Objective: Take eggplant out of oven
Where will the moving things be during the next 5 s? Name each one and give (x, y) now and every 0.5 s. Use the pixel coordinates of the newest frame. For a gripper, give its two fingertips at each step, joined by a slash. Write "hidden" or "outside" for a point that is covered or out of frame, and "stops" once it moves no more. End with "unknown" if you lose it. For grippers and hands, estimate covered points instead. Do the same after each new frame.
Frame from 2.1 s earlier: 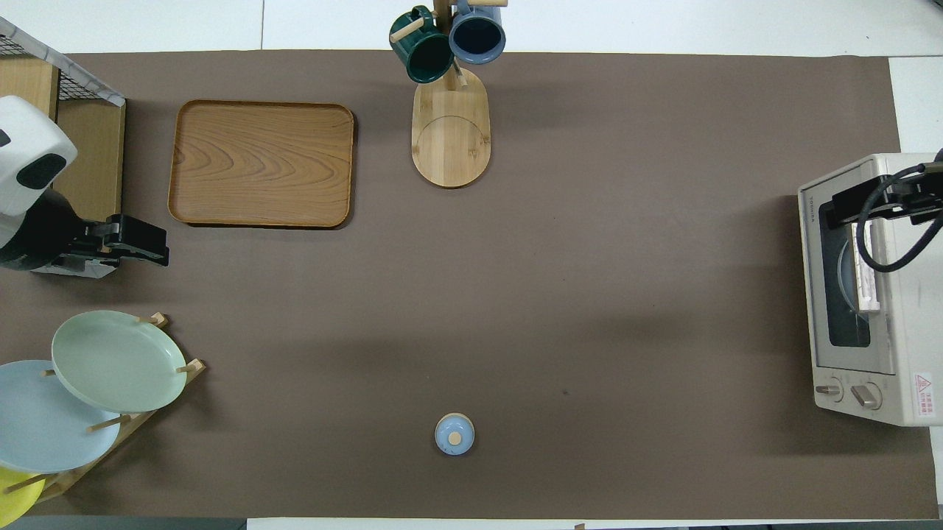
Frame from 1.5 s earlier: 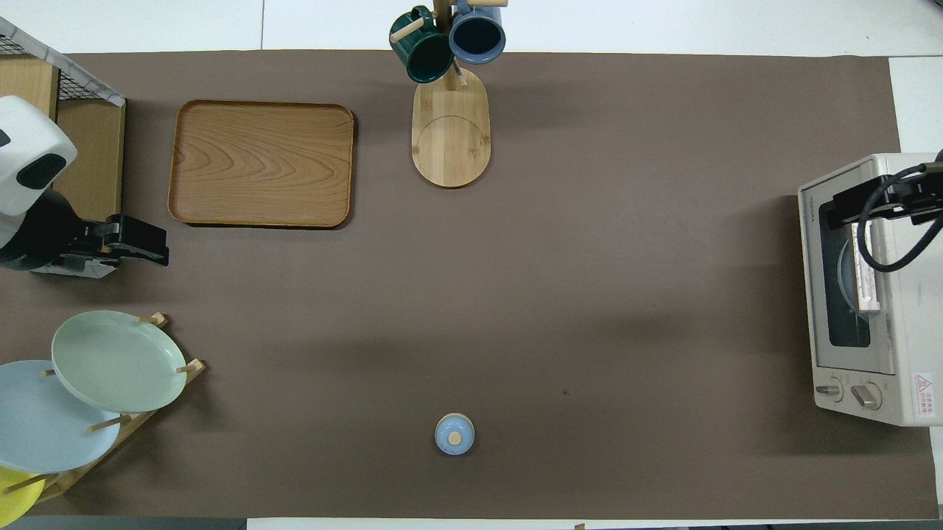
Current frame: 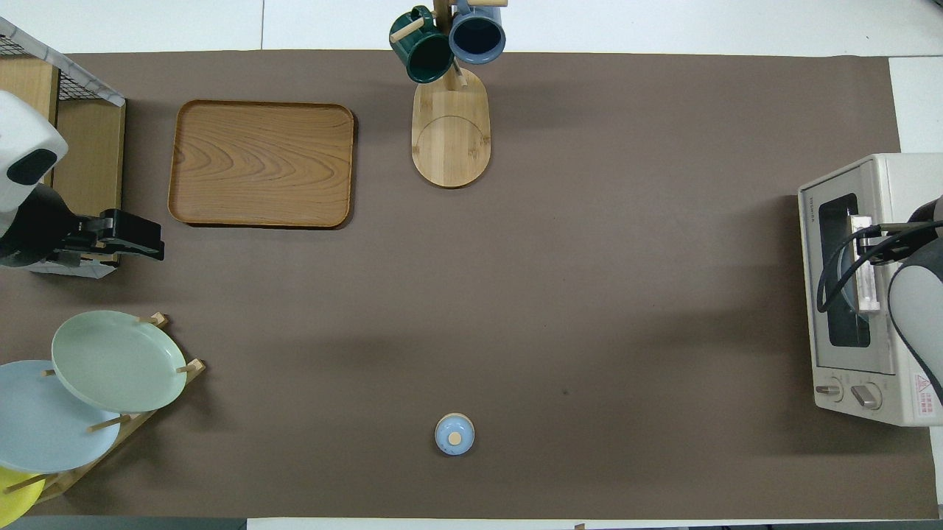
toaster oven door: (847, 269) (847, 269) (847, 269) (846, 269) (839, 270) (819, 271) (795, 273) (772, 275) (764, 277) stops
robot's left gripper: (154, 248)/(74, 255) (144, 242)/(64, 250) (142, 237)/(63, 245) (141, 233)/(62, 242) stops
robot's right gripper: (877, 256)/(877, 256) (870, 263)/(869, 263) (863, 259)/(862, 259) (858, 260)/(857, 260) (841, 260)/(841, 260) (797, 262)/(796, 262) (744, 258)/(743, 259) (713, 260)/(713, 260) (704, 257)/(704, 257) (736, 247)/(717, 247) (769, 252)/(748, 252)

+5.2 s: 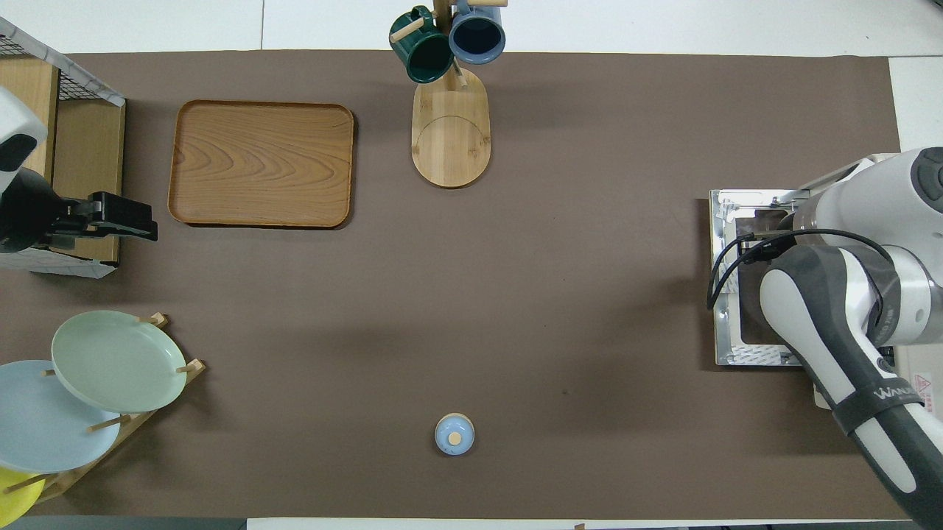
light blue plate: hidden hidden (832, 268) (829, 268) (814, 260) (744, 254) (630, 252) (511, 259) (459, 279) stops
dark purple eggplant: hidden hidden hidden hidden (825, 243) hidden (631, 241) (532, 247) (476, 268) stops
robot's right gripper: (767, 256)/(746, 257) (773, 262)/(747, 263) (788, 266)/(758, 267) (776, 272)/(757, 273) (768, 271)/(765, 271) (678, 270)/(676, 270) (568, 270)/(567, 271) (441, 260)/(440, 260) (403, 289)/(402, 289) (439, 250)/(411, 252) (583, 240)/(582, 240)

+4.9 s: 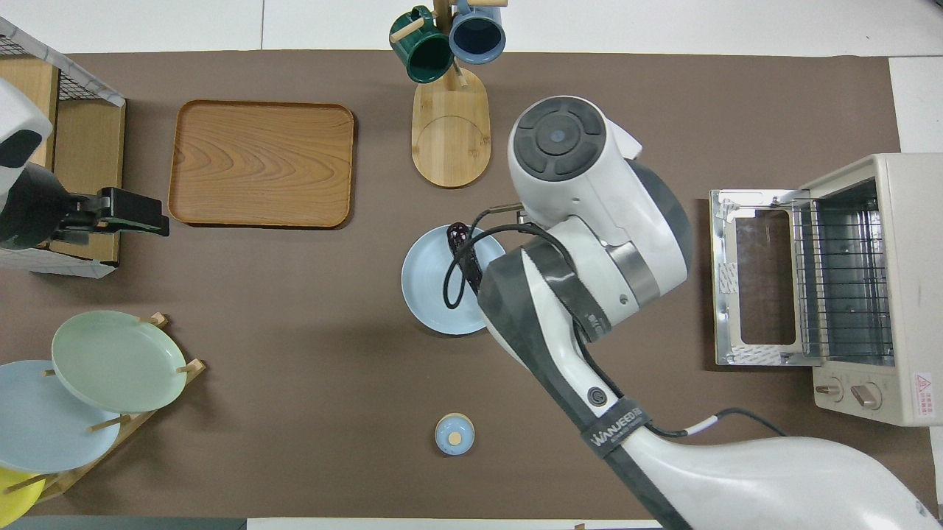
toaster oven door: (763, 277) (763, 277) (763, 277) (763, 277) (763, 277) (778, 274) (814, 271) (847, 269) stops
dark purple eggplant: (473, 271) (473, 271) (473, 271) (473, 271) (473, 271) (473, 271) (473, 271) (468, 271) (417, 235) (321, 181) (256, 155)
robot's left gripper: (158, 224)/(82, 233) (212, 224)/(140, 230) (366, 204)/(308, 217) (459, 221)/(408, 238) (480, 240)/(430, 256) (482, 251)/(434, 266) (481, 257)/(443, 268) (474, 262)/(457, 267) (435, 221)/(416, 227) (299, 169)/(281, 173) (256, 147)/(238, 149)
robot's right gripper: (572, 233)/(572, 233) (653, 269)/(652, 269) (678, 273)/(678, 273) (694, 273)/(693, 273) (705, 271)/(704, 271) (742, 263)/(741, 263) (851, 256)/(850, 257) (873, 240)/(872, 240) (843, 239)/(840, 239) (878, 241)/(820, 252) (891, 237)/(814, 251)

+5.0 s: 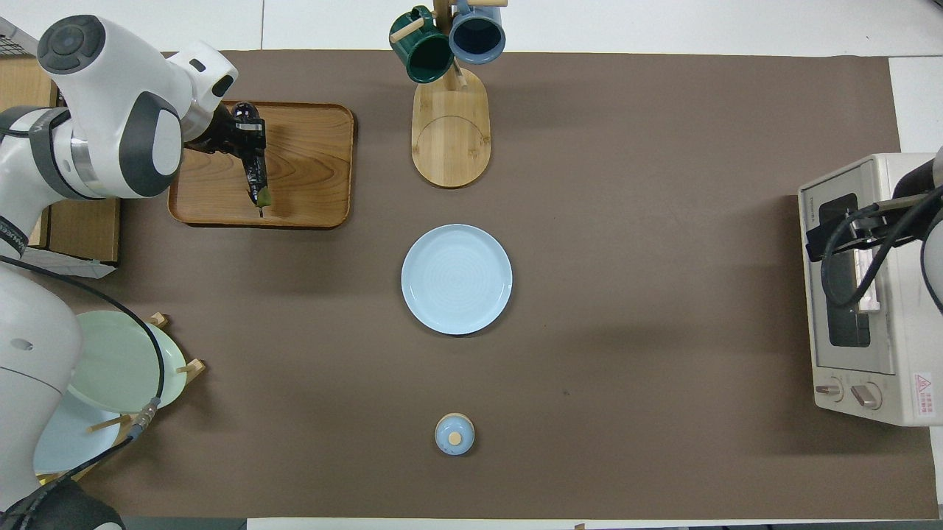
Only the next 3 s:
robot's left gripper: (256, 147)/(238, 149) (265, 148)/(247, 150) (270, 140)/(219, 144) (218, 141)/(155, 147) (153, 217)/(77, 226) (159, 251)/(82, 264) (160, 258)/(81, 269)
robot's right gripper: (892, 237)/(814, 251) (909, 238)/(827, 244) (920, 230)/(838, 234) stops

